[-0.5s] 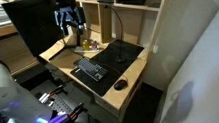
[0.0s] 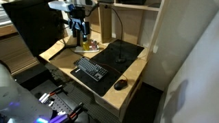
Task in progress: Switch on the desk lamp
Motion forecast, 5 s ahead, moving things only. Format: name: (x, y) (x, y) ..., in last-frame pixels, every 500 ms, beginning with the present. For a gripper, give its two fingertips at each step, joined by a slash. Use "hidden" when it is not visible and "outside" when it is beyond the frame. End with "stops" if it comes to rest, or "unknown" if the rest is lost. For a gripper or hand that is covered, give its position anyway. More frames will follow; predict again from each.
gripper: (86, 41)/(76, 37) (89, 43)/(81, 38) (93, 53)/(90, 47) (95, 53)/(93, 46) (97, 51)/(99, 45) (98, 52)/(101, 46) (102, 49)/(107, 43) (103, 50)/(108, 46) (103, 50)/(109, 47) (104, 49)/(110, 46) (105, 50)/(111, 47)

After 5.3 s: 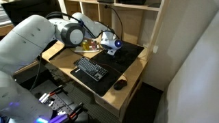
gripper: (106, 51)/(112, 48) (106, 51)/(112, 48) (105, 50)/(111, 47) (103, 47)/(109, 44) (106, 50)/(112, 47) (106, 50)/(111, 48) (107, 51)/(112, 49) (109, 50)/(111, 49) (106, 50)/(112, 48) (107, 50)/(111, 49) (108, 50)/(110, 49)

